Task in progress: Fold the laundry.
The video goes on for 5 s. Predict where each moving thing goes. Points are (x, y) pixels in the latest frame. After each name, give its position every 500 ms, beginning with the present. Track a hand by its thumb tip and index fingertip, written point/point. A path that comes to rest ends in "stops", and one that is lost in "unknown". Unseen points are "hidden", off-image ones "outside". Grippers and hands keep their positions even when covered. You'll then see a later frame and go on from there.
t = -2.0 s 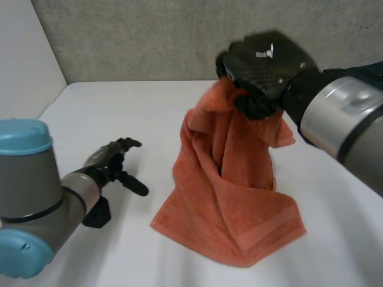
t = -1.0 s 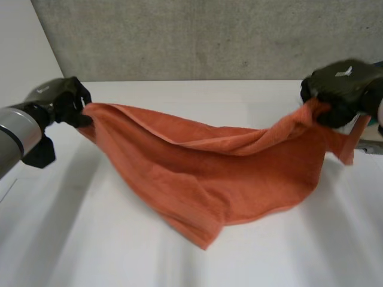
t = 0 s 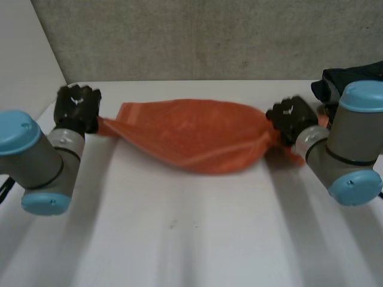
orange towel: (197, 135) (202, 142) (198, 133) (182, 96) (189, 66) (199, 72) (189, 166) (197, 179) (202, 175) (207, 172) (212, 174)
left robot hand: (98, 128)/(99, 117) (92, 132)/(93, 122) (68, 117)/(70, 106) (4, 43)/(5, 32) (23, 15)/(26, 7) (51, 78)/(55, 64) (65, 188)/(73, 172) (85, 159)/(94, 142) (93, 165)/(106, 133) (101, 170)/(117, 124) (102, 167)/(117, 116)
right robot hand: (280, 141)/(271, 120) (297, 171)/(286, 136) (321, 136)/(316, 115) (382, 45)/(379, 33) outside (326, 57)/(325, 42) (322, 173)/(310, 155) (319, 159)/(309, 142) (321, 170)/(312, 153) (324, 182)/(315, 164) outside

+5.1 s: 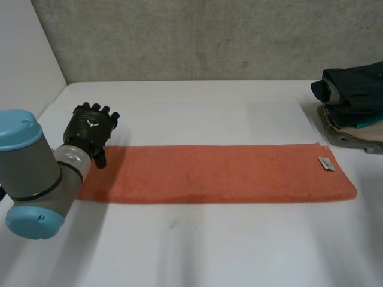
orange towel: (213, 174) (213, 174) (213, 174) (213, 174) (213, 174) (214, 173) (233, 176) (211, 177) (192, 178) (189, 178) (187, 178)
left robot hand: (102, 166)/(117, 115) (102, 169)/(118, 117) (101, 167)/(116, 115) (102, 165)/(116, 111) (107, 166)/(120, 112) (107, 166)/(120, 112) (94, 152)/(104, 94) (83, 138)/(91, 77) (104, 153)/(114, 93) (126, 167)/(134, 111) (149, 182)/(154, 129)
right robot hand: outside (343, 201)/(331, 172) (357, 178)/(346, 151) (365, 182)/(352, 145) (346, 201)/(334, 172) (347, 190)/(340, 177) (330, 157)/(322, 138) (215, 152)/(195, 120) (176, 196)/(151, 154) (216, 199)/(196, 160) (256, 202)/(242, 166)

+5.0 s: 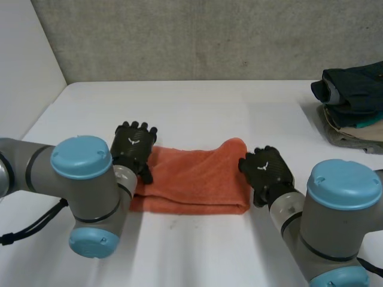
orange towel: (187, 178) (195, 179) (220, 185) (197, 188) (197, 188) (194, 190) (193, 190) (193, 190) (192, 181) (212, 131) (310, 23)
left robot hand: (149, 182)/(154, 129) (140, 164)/(147, 108) (132, 157)/(138, 99) (134, 159)/(139, 97) (183, 190)/(191, 131) (178, 191)/(193, 132) (199, 173)/(237, 109) (199, 179)/(235, 114) (197, 179)/(234, 117) (192, 165)/(229, 104) (186, 135)/(221, 64)
right robot hand: (256, 202)/(242, 166) (253, 210)/(243, 176) (271, 194)/(258, 167) (183, 207)/(160, 172) (222, 196)/(210, 143) (225, 203)/(208, 153) (211, 222)/(192, 178) (211, 221)/(195, 178) (210, 208)/(196, 169) (229, 147)/(218, 120) (317, 22)/(311, 1)

